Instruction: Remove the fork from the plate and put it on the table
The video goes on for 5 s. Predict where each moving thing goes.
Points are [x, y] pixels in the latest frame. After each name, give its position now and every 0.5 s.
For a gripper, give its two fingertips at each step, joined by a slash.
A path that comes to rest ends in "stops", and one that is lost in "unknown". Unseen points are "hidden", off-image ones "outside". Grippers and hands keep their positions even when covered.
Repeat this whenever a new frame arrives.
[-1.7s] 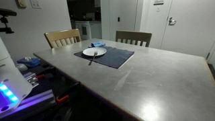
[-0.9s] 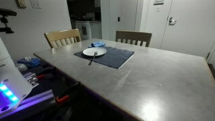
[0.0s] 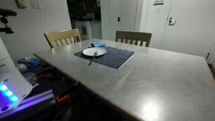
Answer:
gripper: [98, 7]/[86, 9] [101, 18]/[88, 18] [99, 25]/[87, 24] [98, 23]/[86, 24] [101, 25]/[89, 27] [104, 30]/[93, 32] [108, 32]/[97, 35] [109, 35]/[98, 37] [109, 35]/[99, 37] [107, 37]/[97, 39] [104, 43]/[94, 45]

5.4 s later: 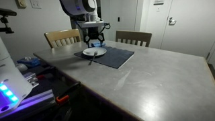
gripper: [101, 47]/[90, 48] [99, 50]/[88, 51] [98, 54]/[87, 55] [101, 55]/[90, 56] [101, 55]/[89, 56] [100, 55]/[89, 56] [99, 56]/[90, 57] [97, 58]/[91, 59] [97, 58]/[91, 59] [99, 58]/[90, 58] [98, 58]/[90, 59]

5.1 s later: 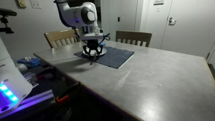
metal fork: [94, 58] [93, 58] [93, 58] [93, 57] [92, 57] [91, 57] [92, 57] [97, 58] [102, 57] [105, 56] [108, 54]
gripper: [98, 58]/[91, 59] [95, 59]/[94, 59] [97, 58]/[92, 59] [98, 57]/[89, 58] [95, 59]/[90, 59] [92, 59]/[90, 60] [92, 60]/[90, 60] [97, 61]/[95, 61] [101, 61]/[99, 60] [103, 58]/[102, 57] [107, 57]/[105, 56]

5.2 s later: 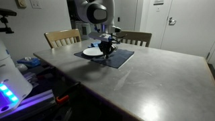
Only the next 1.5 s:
metal fork: [109, 54] [109, 58] stops

